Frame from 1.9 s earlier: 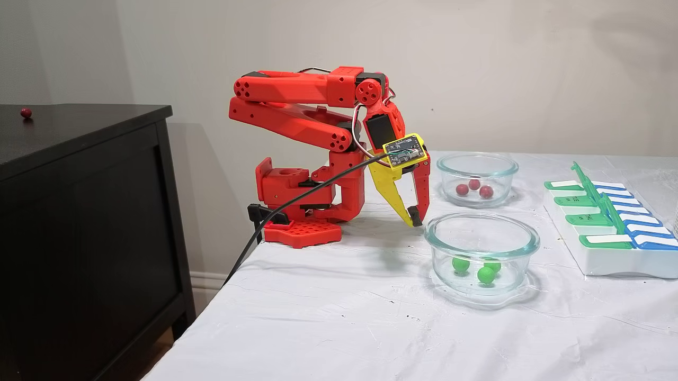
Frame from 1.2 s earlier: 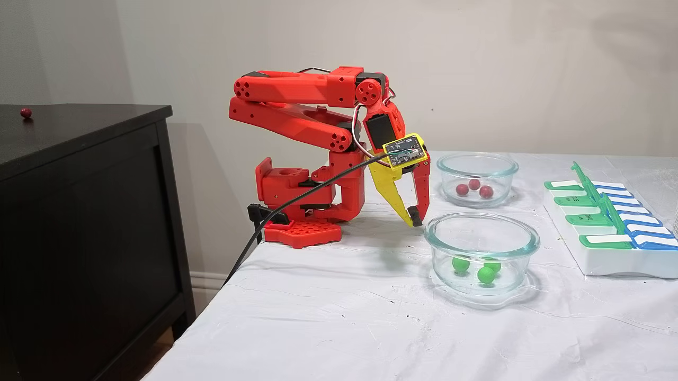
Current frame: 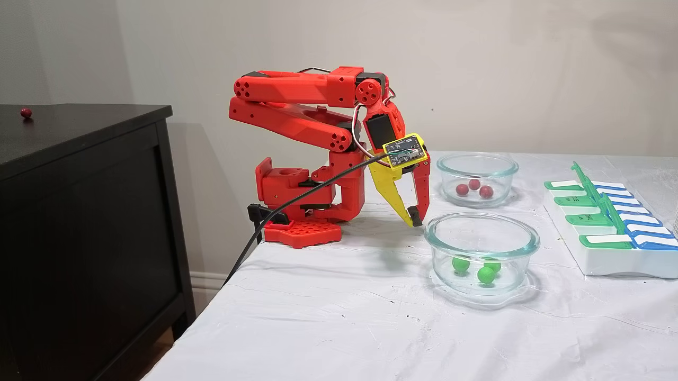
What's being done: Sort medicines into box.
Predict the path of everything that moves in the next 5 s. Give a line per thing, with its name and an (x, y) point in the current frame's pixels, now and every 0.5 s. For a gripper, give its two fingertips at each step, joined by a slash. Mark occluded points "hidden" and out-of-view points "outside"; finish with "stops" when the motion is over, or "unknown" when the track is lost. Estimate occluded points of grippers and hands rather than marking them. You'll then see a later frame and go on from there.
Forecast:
robot gripper: (412, 225)/(418, 223) (412, 225)/(418, 223) (412, 225)/(418, 223) (415, 225)/(422, 222) (434, 166)/(441, 161) (450, 104)/(457, 98) (462, 133)/(468, 131) (462, 149)/(471, 147) (453, 160)/(483, 159) (449, 171)/(490, 169) (452, 180)/(491, 176)

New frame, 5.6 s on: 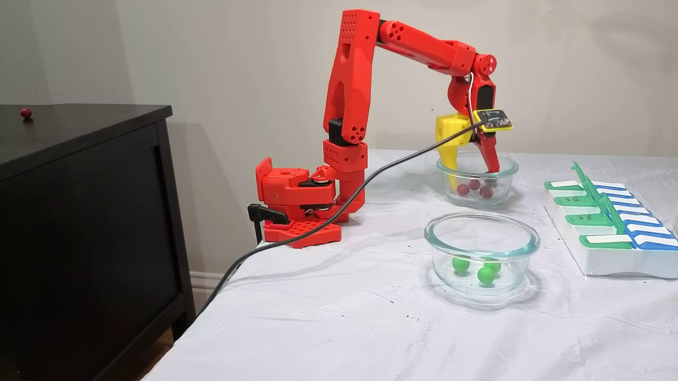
red ball: (475, 184) (474, 184) (474, 183) (471, 183) (464, 184) (458, 185) (459, 176) (461, 166) (464, 155) (488, 161) (519, 172)
red ball: (486, 192) (486, 191) (485, 191) (482, 190) (473, 189) (464, 189) stops
robot gripper: (454, 190)/(492, 184) (453, 188)/(488, 183) (452, 186)/(485, 183) (450, 183)/(481, 180) (448, 177)/(476, 176) (446, 172)/(470, 172) (449, 167)/(469, 167) (453, 163)/(469, 162) (457, 159)/(468, 157) (482, 167)/(493, 164) (512, 179)/(525, 175)

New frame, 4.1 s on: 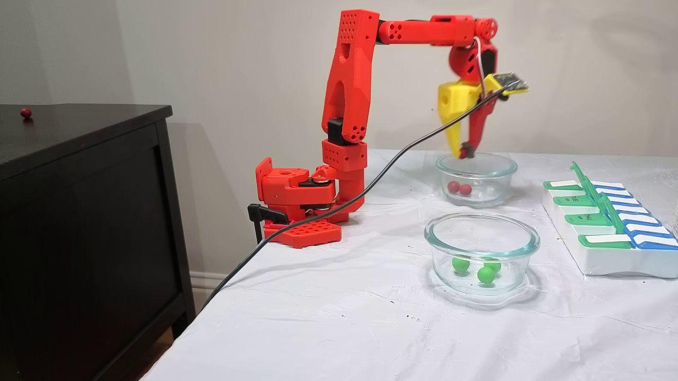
red ball: (464, 152) (494, 163) (525, 174) (555, 185) hidden hidden hidden hidden hidden hidden hidden
robot gripper: (458, 158)/(468, 156) (488, 169)/(500, 166) (518, 181)/(531, 177) (549, 193)/(563, 187) (518, 182)/(530, 178) (487, 172)/(498, 169) (457, 162)/(466, 160) (457, 166)/(471, 162) (457, 172)/(473, 171) (459, 186)/(476, 183) (459, 191)/(476, 187)

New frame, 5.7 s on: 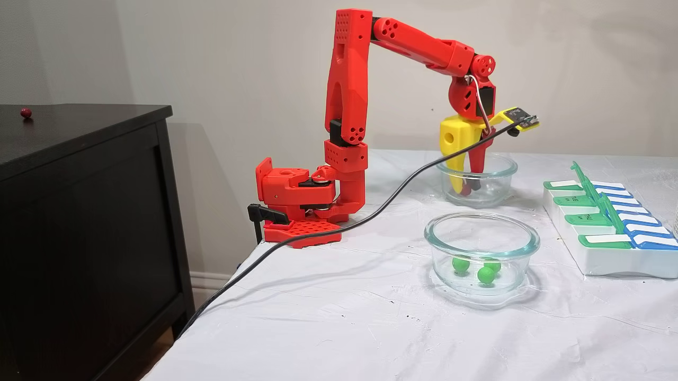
red ball: (465, 189) (465, 189) (501, 134) (542, 147) (553, 183) (564, 200) (574, 203) hidden hidden hidden hidden
robot gripper: (458, 193)/(475, 189) (460, 196)/(471, 192) (496, 142)/(509, 134) (535, 157)/(553, 148) (545, 192)/(563, 185) (555, 207)/(573, 201) (566, 211)/(583, 203) (570, 211)/(594, 200) (542, 195)/(565, 186) (493, 168)/(509, 165) (460, 159)/(477, 160)

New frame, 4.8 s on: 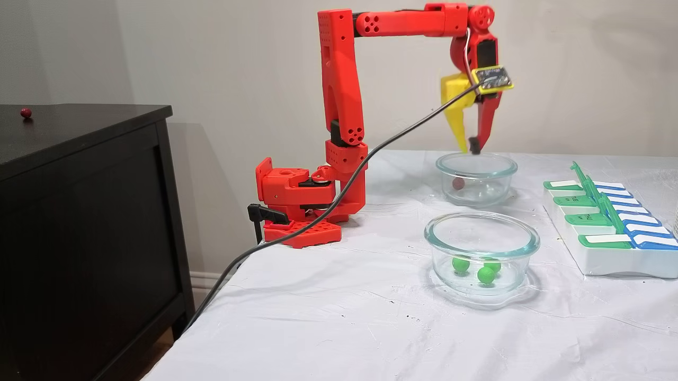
red ball: (459, 183) (459, 183) (459, 183) (457, 183) (455, 183) (455, 183) (460, 183) (488, 169) (542, 143) (571, 178) (594, 207)
robot gripper: (464, 151)/(476, 152) (453, 170)/(478, 171) (450, 173)/(474, 173) (449, 179)/(471, 177) (448, 185)/(468, 182) (449, 189)/(467, 186) (454, 189)/(468, 186) (482, 176)/(497, 170) (536, 150)/(552, 144) (564, 186)/(582, 179) (587, 216)/(606, 208)

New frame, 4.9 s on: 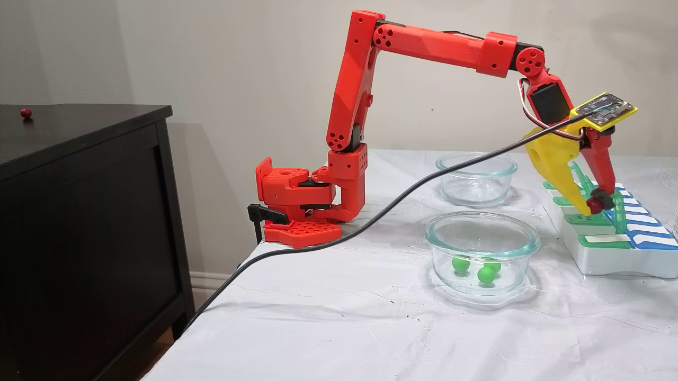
red ball: (594, 205) (595, 213) (596, 219) hidden hidden hidden hidden hidden hidden hidden hidden
robot gripper: (587, 215)/(606, 206) (588, 222)/(607, 214) (582, 226)/(600, 219) (543, 216)/(557, 212) (504, 206)/(514, 205) (458, 219)/(467, 218) (452, 239)/(466, 231) (455, 250)/(470, 240) (458, 259)/(472, 248) (460, 269)/(474, 256) (458, 274)/(472, 260)

